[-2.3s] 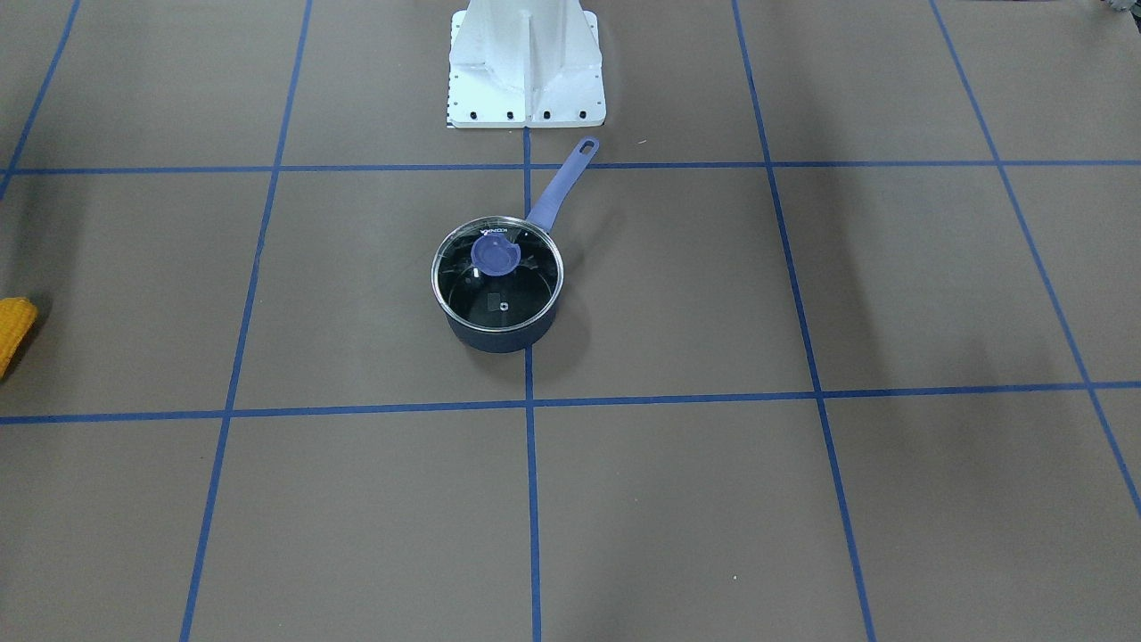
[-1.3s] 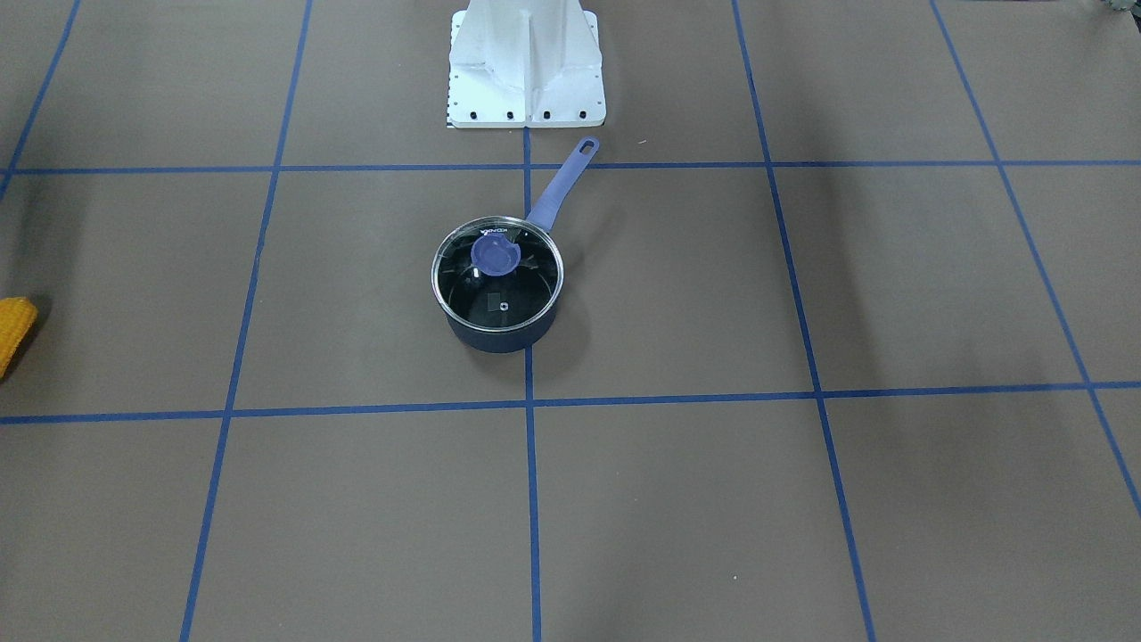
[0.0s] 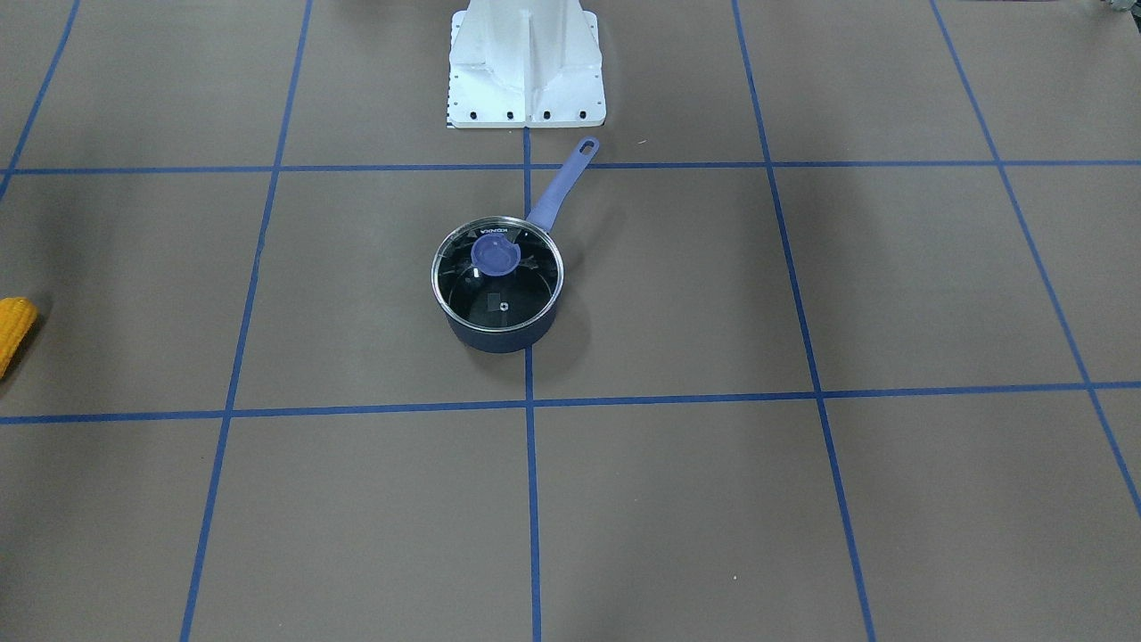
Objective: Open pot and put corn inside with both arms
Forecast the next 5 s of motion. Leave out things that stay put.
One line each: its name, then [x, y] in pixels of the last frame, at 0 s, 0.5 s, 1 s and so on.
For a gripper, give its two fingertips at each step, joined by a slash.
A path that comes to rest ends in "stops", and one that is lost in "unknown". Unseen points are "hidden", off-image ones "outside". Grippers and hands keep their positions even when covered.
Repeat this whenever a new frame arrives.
glass lid with blue knob: [497, 271] [497, 271] [497, 271] [497, 271] [497, 271] [497, 272] [495, 275] [494, 278] [539, 268] [585, 257] [658, 253]
robot's left gripper: outside [1032, 288]/[963, 260] [844, 294]/[771, 276] [672, 244]/[599, 234] [556, 238]/[483, 237] [515, 250]/[444, 252] [524, 258]/[456, 259] [519, 258]/[460, 258] [510, 254]/[463, 254] [563, 235]/[516, 229] [687, 245]/[639, 233]

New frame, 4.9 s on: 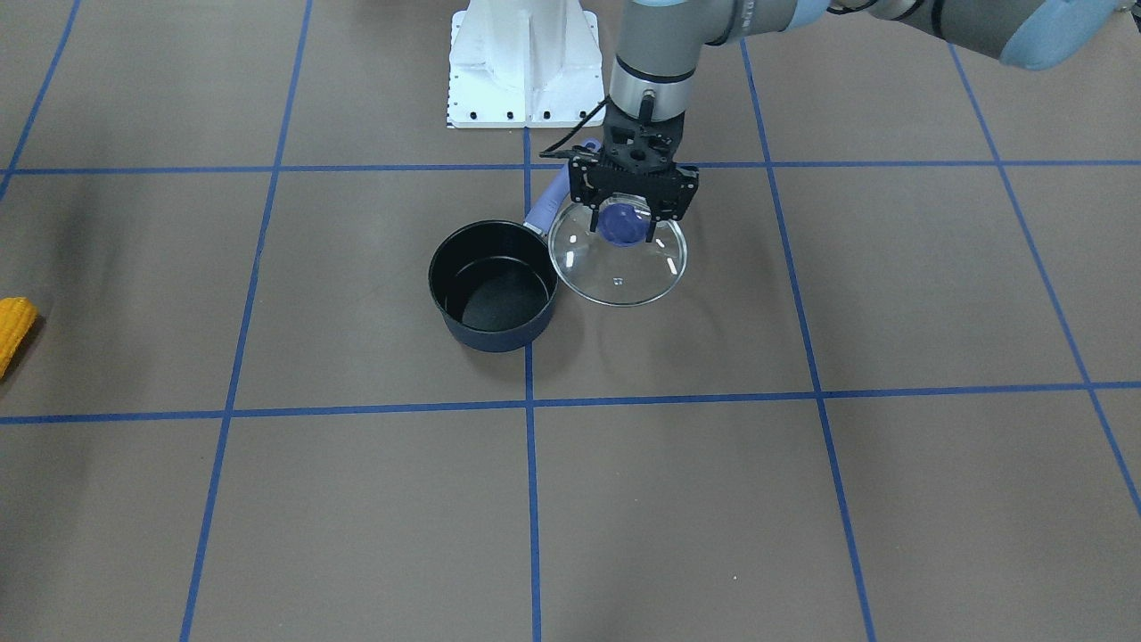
glass lid with blue knob: [617, 250] [743, 254] [825, 232] [904, 211] [913, 225] stops
robot's left gripper: [648, 240]/[600, 230] [772, 251]/[723, 237] [862, 230]/[816, 213] [930, 210]/[889, 191] [938, 227]/[904, 207] [938, 229]/[903, 208] [965, 243]/[912, 214] [1051, 280]/[987, 255] outside/[1131, 256] outside outside
robot's right gripper: outside outside outside outside outside outside outside outside outside outside [23, 378]/outside

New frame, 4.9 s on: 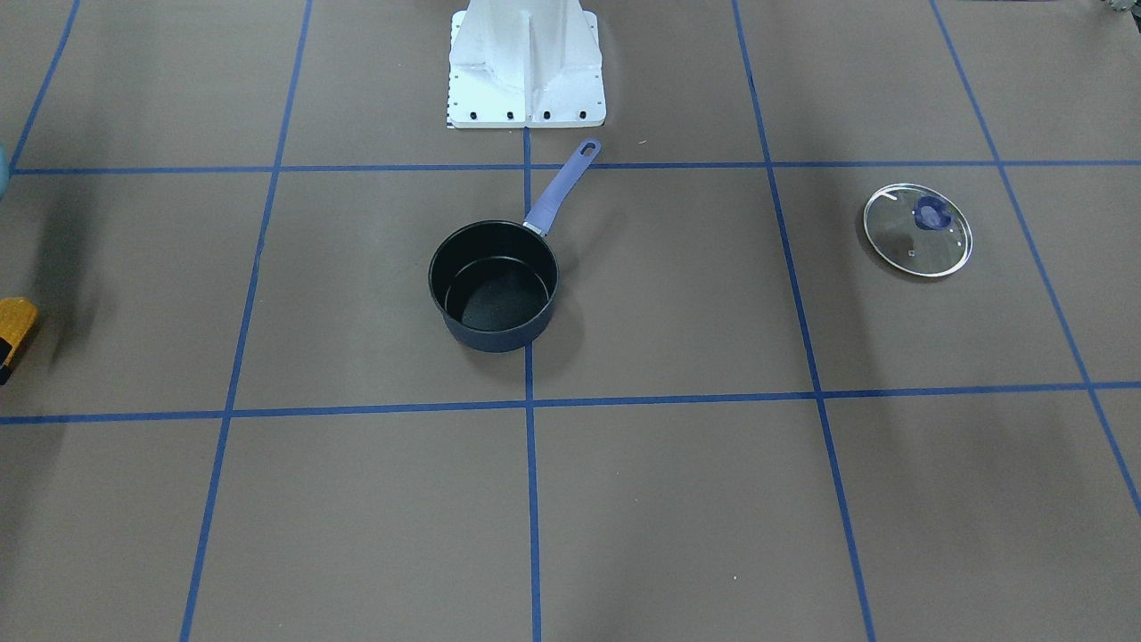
yellow corn cob: [7, 335] [9, 343] [12, 350] [98, 342] [247, 323] [396, 304] [439, 296] [468, 290] [492, 285] stops
robot's right gripper: [14, 377]/outside [19, 363]/outside [13, 360]/outside [70, 390]/[40, 393] [236, 365]/[206, 367] [421, 314]/[394, 313] [495, 306]/[467, 303] [514, 306]/[457, 300] [441, 344]/[368, 339] [209, 381]/[121, 395] outside

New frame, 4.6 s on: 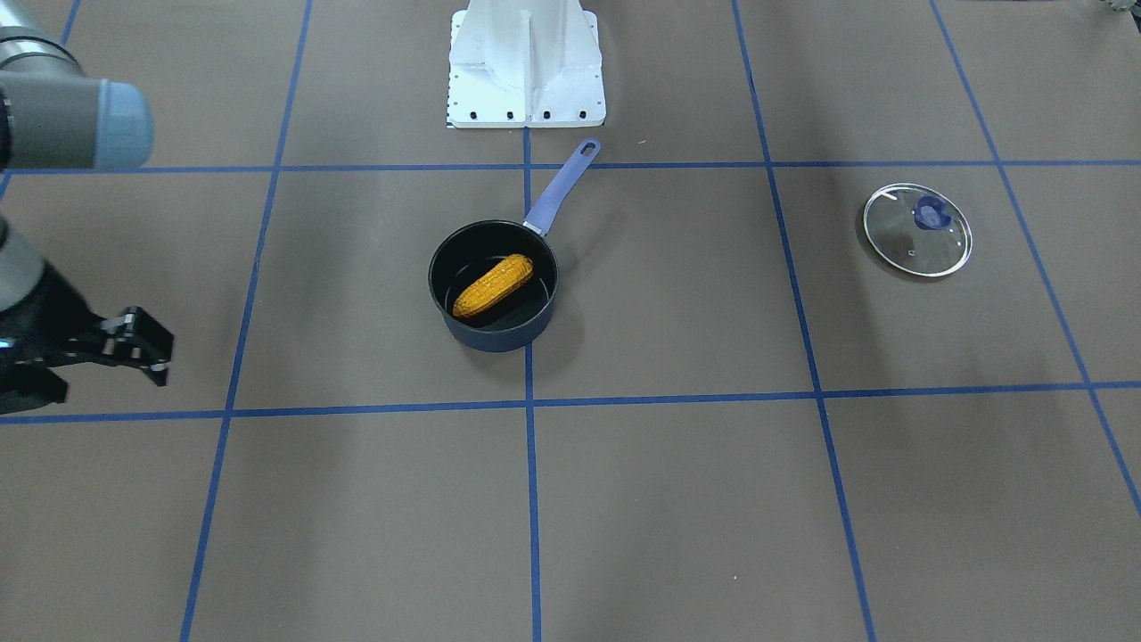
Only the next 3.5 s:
robot's right gripper: [161, 381]/[71, 398] outside outside outside stops

